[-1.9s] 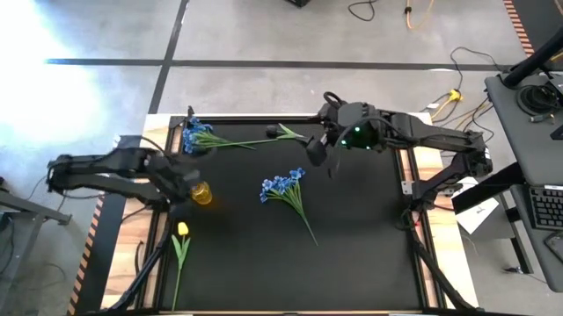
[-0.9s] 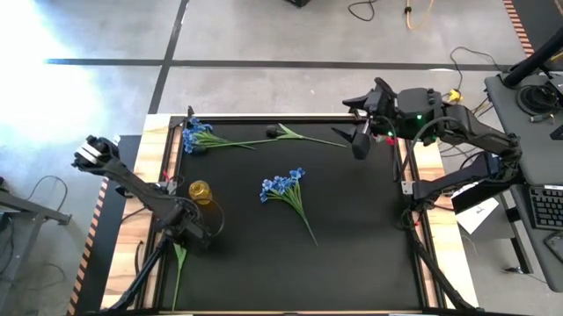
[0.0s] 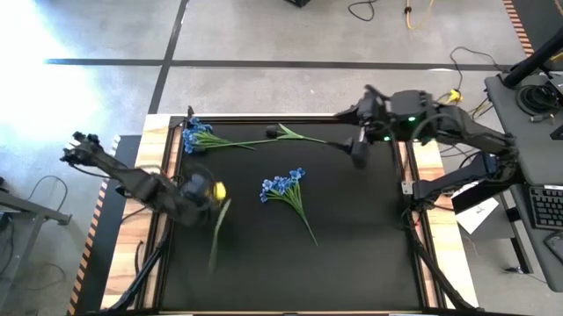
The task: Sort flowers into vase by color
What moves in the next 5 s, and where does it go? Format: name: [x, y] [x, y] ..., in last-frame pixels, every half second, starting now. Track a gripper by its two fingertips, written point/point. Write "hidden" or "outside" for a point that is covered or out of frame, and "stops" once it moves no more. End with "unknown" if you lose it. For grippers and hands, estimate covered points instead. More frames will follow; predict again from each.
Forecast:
yellow tulip: [218, 220] [245, 160] [257, 152] [270, 143] [283, 135] [343, 76] [367, 76] [391, 76] [388, 75] [386, 78] [384, 87]
left gripper: [223, 204]/[220, 206] [242, 157]/[241, 161] [244, 154]/[243, 160] [245, 151]/[246, 160] [247, 147]/[248, 160] [236, 146]/[238, 161] [244, 126]/[248, 138] [252, 107]/[258, 116] [259, 106]/[264, 116] [259, 109]/[264, 118] [257, 111]/[263, 120]
right gripper: [334, 116]/[325, 142] [288, 155]/[293, 182] [287, 150]/[291, 169] [287, 145]/[289, 157] [287, 140]/[287, 144] [341, 82]/[344, 84] [364, 82]/[367, 84] [387, 83]/[391, 84] [385, 82]/[389, 83] [384, 83]/[388, 85] [381, 91]/[385, 93]

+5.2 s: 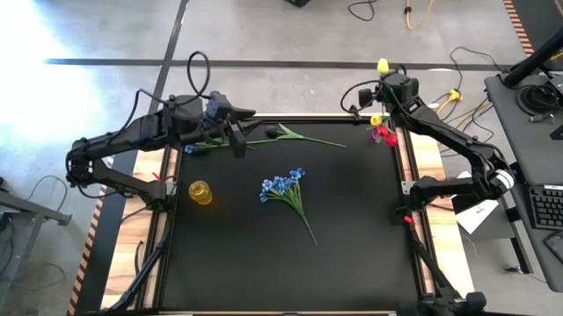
yellow tulip: [383, 90] [380, 93] [376, 97] [371, 103] [370, 114] [368, 125] stops
blue flower bunch: [288, 196] [288, 196] [288, 196] [288, 196] [288, 196] [288, 196] [288, 196] [288, 196] [283, 178] [276, 150] [266, 129]
left gripper: [256, 111]/[262, 121] [249, 111]/[252, 122] [244, 117]/[248, 128] [242, 125]/[246, 136] [243, 134]/[245, 144] [243, 142]/[244, 151] [239, 154]/[242, 161] [233, 168]/[235, 176] [233, 174]/[233, 184] [235, 176]/[235, 185] [239, 174]/[238, 183]
right gripper: [380, 94]/[384, 96] [376, 92]/[385, 96] [371, 87]/[387, 93] [360, 90]/[374, 97] [333, 103]/[340, 114] [305, 116]/[307, 131] [291, 147]/[292, 164] [292, 183]/[289, 194] [291, 181]/[285, 188] [285, 159]/[283, 164] [278, 142]/[277, 146]

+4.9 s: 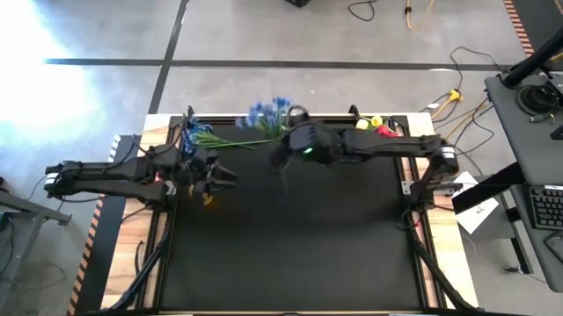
blue flower bunch: [270, 126] [249, 139] [236, 145] [227, 150] [195, 148] [178, 146] [177, 147] [184, 154] [196, 157] [218, 183] [227, 194]
amber glass vase: [201, 192] [201, 192] [201, 192] [201, 192] [201, 192] [201, 192] [200, 196] [197, 204] stops
left gripper: [238, 176]/[237, 185] [245, 163]/[244, 175] [248, 158]/[248, 165] [233, 164]/[233, 168] [199, 162]/[199, 167] [186, 160]/[186, 164] [185, 163]/[185, 167] [187, 170]/[187, 174] [189, 169]/[186, 184] [182, 178]/[178, 194] [181, 185]/[175, 201]
right gripper: [281, 140]/[281, 145] [265, 147]/[265, 151] [256, 150]/[255, 155] [260, 142]/[256, 159] [265, 137]/[257, 156] [267, 135]/[258, 153] [268, 133]/[259, 151] stops

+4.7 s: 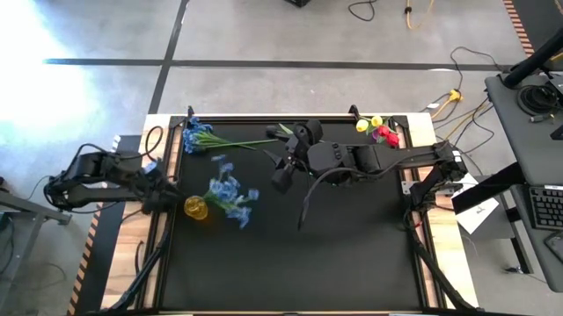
blue flower bunch: [227, 194] [227, 194] [227, 194] [227, 195] [228, 196] [226, 201] [224, 209] [223, 212] [223, 212] [214, 214] [205, 215]
left gripper: [179, 182]/[175, 198] [183, 188]/[175, 203] [187, 192]/[176, 206] [196, 194]/[181, 207] [205, 195]/[186, 208] [203, 195]/[185, 209] [199, 196]/[183, 210] [202, 197]/[185, 212] [209, 199]/[189, 213] [201, 198]/[184, 213] [194, 196]/[180, 212]

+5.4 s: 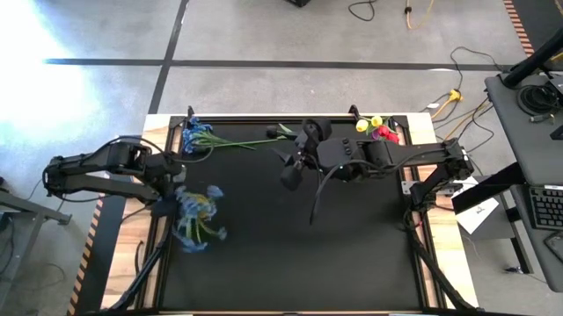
black tulip with leaves: [299, 136] [299, 136] [299, 136] [299, 136] [299, 138] [277, 129] [243, 127] [216, 149] [215, 153] [201, 158] [177, 165]
left gripper: [188, 195]/[176, 211] [177, 186]/[171, 200] [162, 139]/[161, 149] [164, 120]/[165, 127] [166, 117]/[167, 124] [172, 125]/[173, 133] [184, 137]/[184, 146] [202, 143]/[199, 157] [214, 149]/[213, 160] [201, 155]/[201, 158] [177, 157]/[176, 160]
right gripper: [279, 132]/[272, 149] [270, 147]/[264, 162] [274, 137]/[271, 153] [286, 130]/[284, 146] [292, 133]/[290, 141] [275, 128]/[274, 133] [246, 130]/[246, 134] [223, 155]/[223, 159] [222, 158]/[222, 163] [225, 154]/[223, 165] [231, 145]/[228, 163]

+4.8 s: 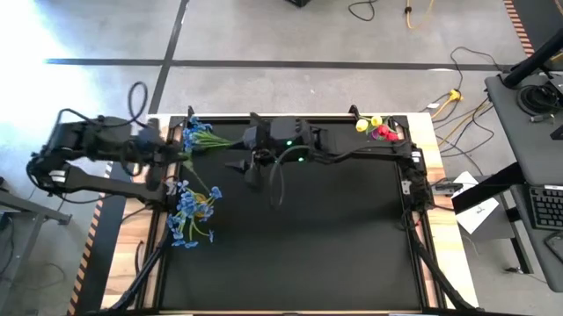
black tulip with leaves: [186, 164] [171, 166] [171, 168] [170, 167] [171, 166] [181, 171] [187, 175] stops
dark long-stemmed flower: [236, 145] [236, 145] [236, 145] [236, 145] [236, 145] [236, 145] [236, 145] [236, 145] [236, 145] [238, 151] [241, 163]
left gripper: [186, 155]/[186, 159] [171, 158]/[170, 162] [171, 160]/[170, 163] [170, 159]/[169, 162] [172, 159]/[171, 162] [171, 160]/[172, 168] [165, 156]/[168, 168] [161, 148]/[163, 160] [166, 146]/[169, 158] stops
right gripper: [228, 147]/[224, 165] [233, 144]/[231, 161] [235, 143]/[231, 160] [236, 142]/[231, 160] [236, 142]/[231, 160] [239, 144]/[235, 162] [251, 142]/[248, 160] [269, 136]/[267, 153] [276, 135]/[274, 148] [277, 137]/[275, 143] [274, 136]/[273, 140]

